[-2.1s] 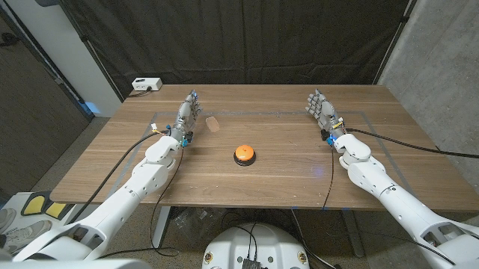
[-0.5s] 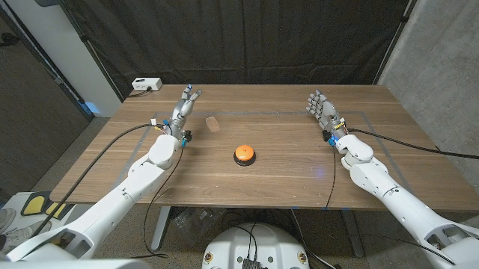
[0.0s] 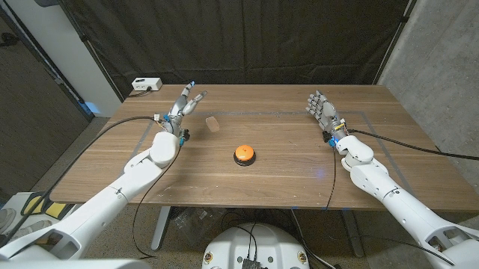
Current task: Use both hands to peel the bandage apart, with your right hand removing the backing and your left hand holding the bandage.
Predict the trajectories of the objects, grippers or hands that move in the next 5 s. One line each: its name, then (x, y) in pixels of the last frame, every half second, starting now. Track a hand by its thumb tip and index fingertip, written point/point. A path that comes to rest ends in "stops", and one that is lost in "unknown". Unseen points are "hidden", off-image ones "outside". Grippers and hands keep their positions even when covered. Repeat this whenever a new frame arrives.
left robot hand: (206, 92)/(194, 82) (211, 97)/(198, 85) (213, 102)/(203, 89) (213, 107)/(204, 94) (211, 111)/(204, 99) (211, 113)/(204, 104) (211, 115)/(204, 109) (211, 116)/(205, 113) (213, 114)/(206, 115) (213, 110)/(207, 117) (216, 111)/(210, 120)

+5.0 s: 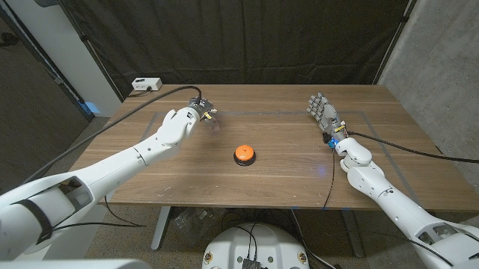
tan adhesive bandage: (213, 124) (213, 124) (213, 124) (213, 124) (214, 123) (213, 120) (213, 118) (214, 119) (214, 120) hidden (220, 99)
left robot hand: (216, 111)/(210, 120) (219, 114)/(212, 125) (222, 116)/(214, 130) (223, 118)/(215, 129) (224, 117)/(217, 124) (221, 113)/(216, 118) (222, 109)/(216, 115) (222, 114)/(216, 116) (221, 117)/(217, 111) (221, 112)/(218, 100) (224, 100)/(221, 88)

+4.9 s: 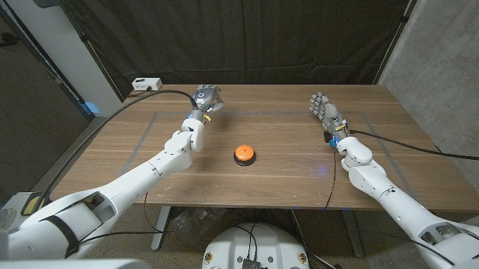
tan adhesive bandage: (219, 100) (227, 94) (236, 89) (244, 87) (254, 88) (263, 89) (270, 88) (277, 87) (285, 87) (290, 88) (293, 89)
white bandage backing: hidden (228, 95) (236, 89) (245, 88) (255, 89) (264, 89) (272, 89) (278, 87) (287, 88) (292, 88) (295, 89)
left robot hand: (222, 102)/(220, 90) (228, 91)/(226, 82) (236, 86)/(233, 77) (243, 84)/(241, 75) (252, 85)/(252, 77) (259, 85)/(262, 77) (266, 84)/(270, 77) (273, 83)/(276, 75) (282, 84)/(284, 76) (289, 84)/(291, 77) (294, 86)/(297, 79)
right robot hand: (319, 92)/(313, 96) (314, 92)/(310, 95) (308, 89)/(307, 87) (303, 85)/(304, 82) (301, 83)/(303, 81) (302, 83)/(308, 81) (302, 84)/(311, 80) (300, 84)/(311, 79) (300, 86)/(311, 79) (295, 87)/(308, 80) (294, 87)/(305, 81)

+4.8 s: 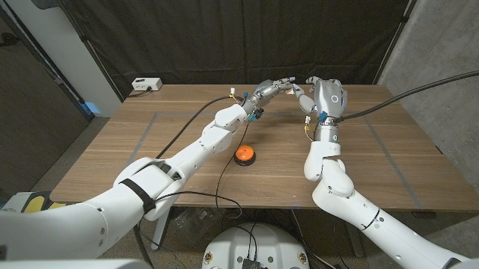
tan adhesive bandage: (292, 89) (296, 90) (297, 90) (299, 90) (299, 90) (299, 90) (300, 89) (301, 89) (301, 89) stops
white bandage backing: (293, 89) (297, 90) (299, 90) (300, 90) (301, 90) (301, 90) (302, 88) (303, 88) (305, 88) (309, 87) (313, 87)
right robot hand: (293, 86)/(307, 81) (294, 89)/(302, 81) (293, 91)/(301, 82) (292, 93)/(301, 83) (293, 94)/(301, 84) (297, 91)/(303, 85) (302, 88)/(305, 86) (305, 88)/(307, 86) (309, 89)/(311, 86) (314, 90)/(315, 86) (319, 90)/(320, 86)

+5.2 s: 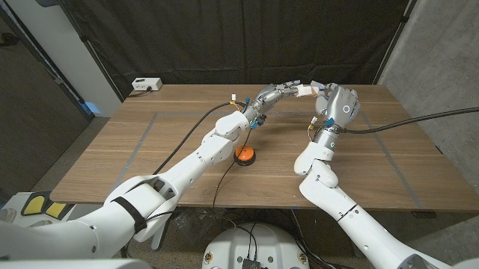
tan adhesive bandage: (305, 90) (319, 91) (315, 91) (316, 88) (315, 86) (314, 84) (313, 82) (310, 81) (310, 82) (311, 85) (312, 86)
white bandage backing: (314, 87) (323, 86) (321, 86) (322, 84) (321, 82) (320, 80) (319, 79) (318, 79) (319, 81) (324, 82) (329, 83)
left robot hand: (297, 91)/(300, 82) (296, 92)/(299, 82) (297, 90)/(297, 81) (299, 89)/(296, 81) (302, 88)/(300, 81) (306, 88)/(304, 81) (306, 87)/(306, 79) (304, 85)/(304, 76) (303, 85)/(302, 74) (301, 87)/(299, 75) (300, 88)/(297, 75)
right robot hand: (320, 90)/(321, 86) (324, 87)/(327, 85) (327, 87)/(329, 85) (329, 85)/(329, 83) (327, 84)/(328, 82) (325, 83)/(326, 81) (323, 82)/(325, 80) (321, 82)/(325, 81) (323, 84)/(327, 84) (329, 85)/(334, 86) (335, 85)/(339, 86)

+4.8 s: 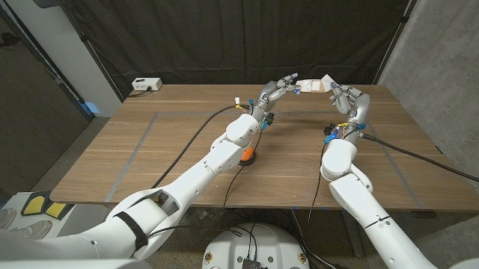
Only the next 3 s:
tan adhesive bandage: (311, 86) (312, 87) (308, 88) (291, 99) (278, 102) (271, 105) (263, 108)
white bandage backing: (327, 83) (332, 82) (337, 81) (337, 82) (333, 86) (327, 88) (321, 91)
left robot hand: (300, 87)/(297, 75) (299, 88)/(296, 75) (296, 88)/(293, 75) (290, 88)/(289, 75) (279, 89)/(278, 76) (271, 92)/(271, 80) (262, 96)/(263, 83)
right robot hand: (333, 85)/(338, 87) (338, 84)/(342, 86) (343, 84)/(347, 85) (343, 84)/(347, 86) (338, 89)/(343, 90) (332, 91)/(337, 92) (326, 93)/(331, 94)

